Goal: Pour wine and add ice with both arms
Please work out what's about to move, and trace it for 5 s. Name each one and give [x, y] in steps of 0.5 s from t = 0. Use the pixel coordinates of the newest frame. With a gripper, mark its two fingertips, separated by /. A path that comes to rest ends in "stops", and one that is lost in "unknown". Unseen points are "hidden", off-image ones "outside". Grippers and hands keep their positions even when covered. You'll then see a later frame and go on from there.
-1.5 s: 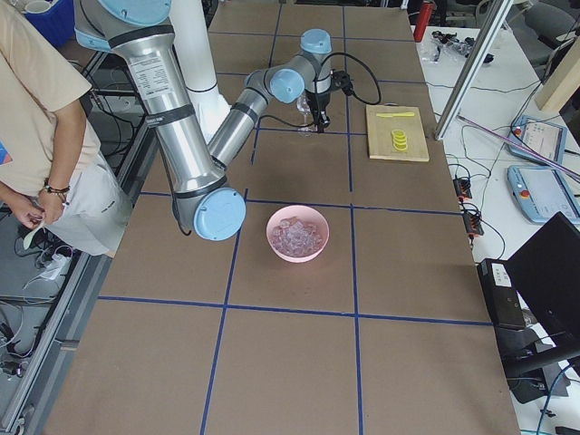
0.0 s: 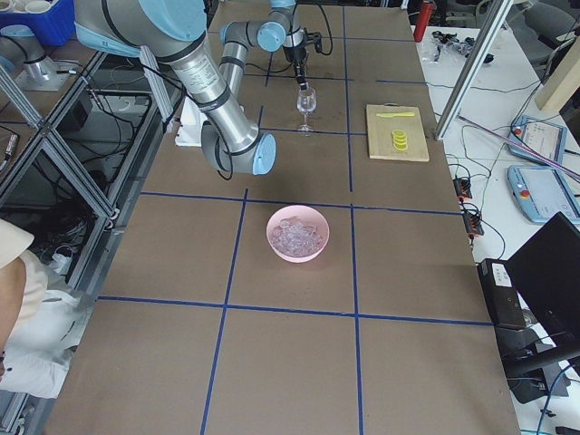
clear ice cube: [304, 89] [304, 90] [304, 92] [305, 98] [306, 104] stops
robot's right gripper: [302, 87]/[302, 90] [304, 88]/[304, 92] [302, 83]/[303, 93] [304, 80]/[306, 93] [329, 102]/[333, 117] [346, 161]/[359, 178] [333, 232]/[344, 258] [303, 290]/[310, 321] [297, 291]/[301, 323] stops

